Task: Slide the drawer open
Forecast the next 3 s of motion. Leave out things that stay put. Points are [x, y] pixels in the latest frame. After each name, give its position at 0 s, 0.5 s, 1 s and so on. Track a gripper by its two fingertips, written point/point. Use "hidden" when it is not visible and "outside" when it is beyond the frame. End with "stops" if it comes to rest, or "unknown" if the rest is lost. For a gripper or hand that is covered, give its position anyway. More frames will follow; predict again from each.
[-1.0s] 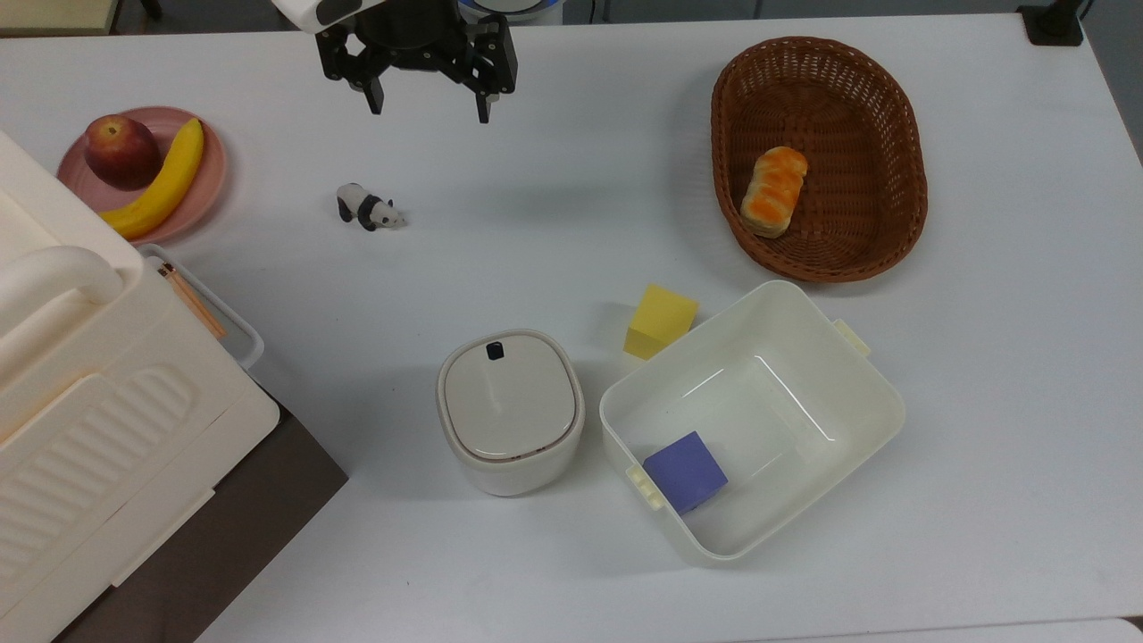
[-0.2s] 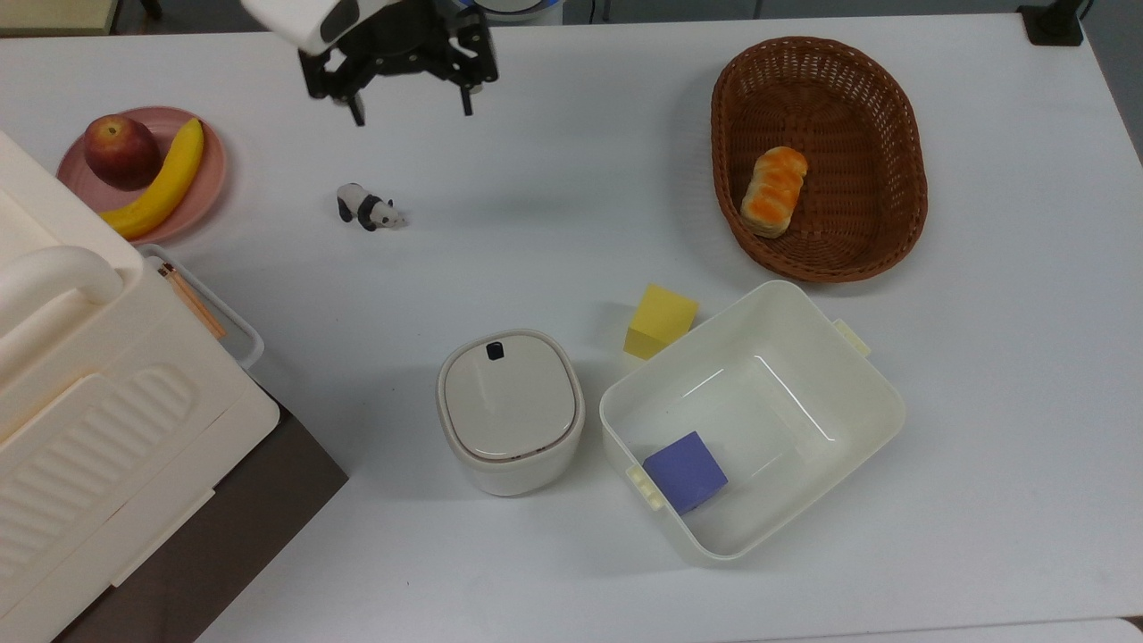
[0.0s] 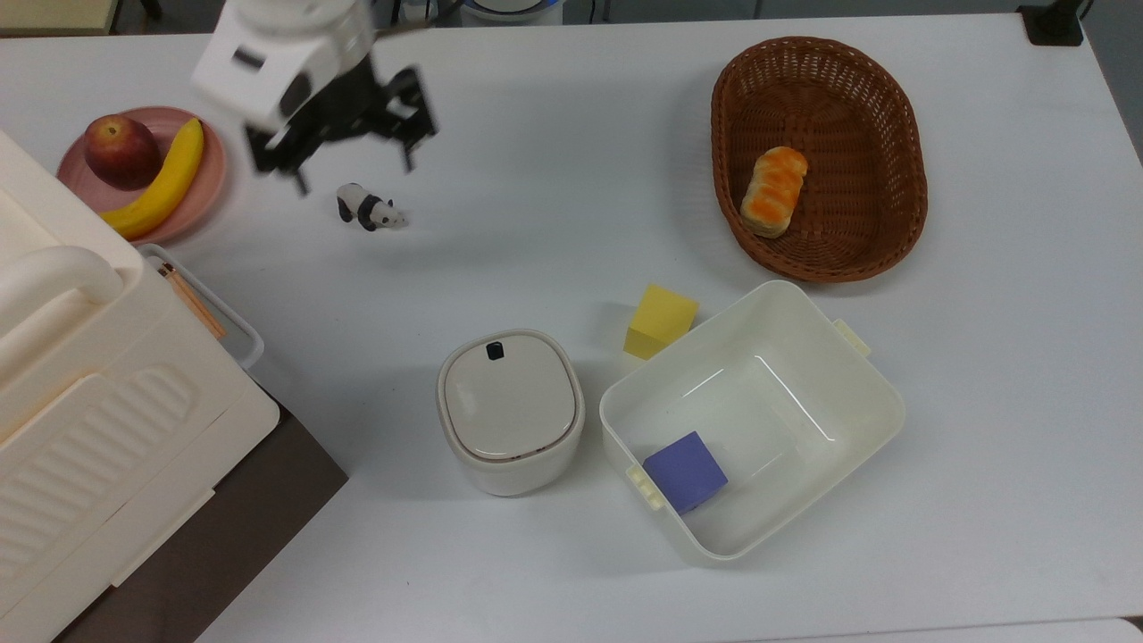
brown wooden drawer with white handle: [111, 379] [111, 379] [111, 379] [117, 374] [147, 350] [177, 326] [204, 304]
gripper: [312, 185]/[406, 164] [211, 286]/[300, 256] [203, 306]/[288, 276] [216, 310]/[297, 279] [263, 299]/[336, 263] [307, 282]/[374, 242] [334, 255]/[398, 213]

